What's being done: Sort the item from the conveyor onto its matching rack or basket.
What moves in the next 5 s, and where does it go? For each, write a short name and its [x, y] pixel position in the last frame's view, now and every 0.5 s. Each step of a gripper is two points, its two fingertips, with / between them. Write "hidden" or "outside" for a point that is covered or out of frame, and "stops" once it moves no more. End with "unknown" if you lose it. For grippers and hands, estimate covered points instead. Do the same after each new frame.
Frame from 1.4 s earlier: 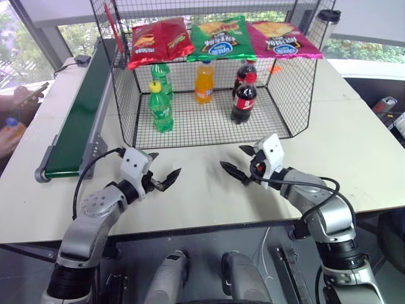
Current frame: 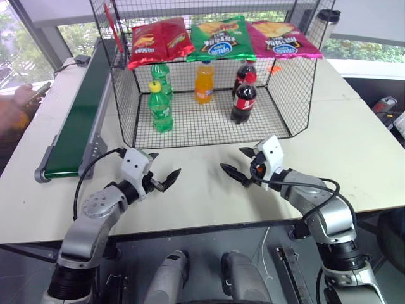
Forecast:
orange soda bottle with blue cap: [14, 118] [36, 75] [61, 66] [86, 58] [79, 72] [70, 92] [57, 117] [41, 136] [51, 125] [149, 137] [192, 152]
left gripper: [159, 153]/[181, 168] [149, 147]/[173, 162] [138, 140]/[164, 153] [126, 132]/[154, 144] [44, 136]/[78, 136] [37, 153]/[70, 149] [49, 149]/[79, 150] [51, 147]/[82, 147] [62, 134]/[91, 136] [156, 147]/[175, 163] [197, 161]/[209, 181]
right gripper: [220, 164]/[239, 148] [216, 165]/[234, 147] [212, 166]/[228, 146] [208, 168]/[223, 145] [196, 163]/[209, 134] [195, 167]/[207, 136] [195, 167]/[208, 136] [196, 167]/[208, 137] [197, 169]/[209, 140] stops

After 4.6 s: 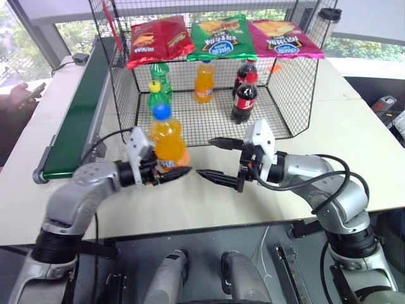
orange soda bottle with blue cap: [168, 140] [198, 155] [204, 156] [205, 154] [206, 151] [209, 135] [204, 98] [201, 108] [209, 108] stops
left gripper: [175, 150]/[192, 168] [203, 163]/[214, 184] [208, 164]/[220, 184] [208, 161]/[219, 184] [208, 158]/[219, 184] [177, 143]/[193, 166] [157, 130]/[182, 145] [156, 132]/[182, 145] [159, 134]/[184, 147] [161, 135]/[186, 147] [161, 137]/[186, 149]
right gripper: [196, 171]/[208, 141] [197, 170]/[210, 141] [195, 163]/[210, 134] [196, 160]/[212, 136] [197, 156]/[213, 137] [199, 139]/[215, 123] [194, 98]/[214, 91] [191, 108]/[211, 101] [192, 106]/[217, 97] [199, 103]/[223, 94] [205, 107]/[230, 98]

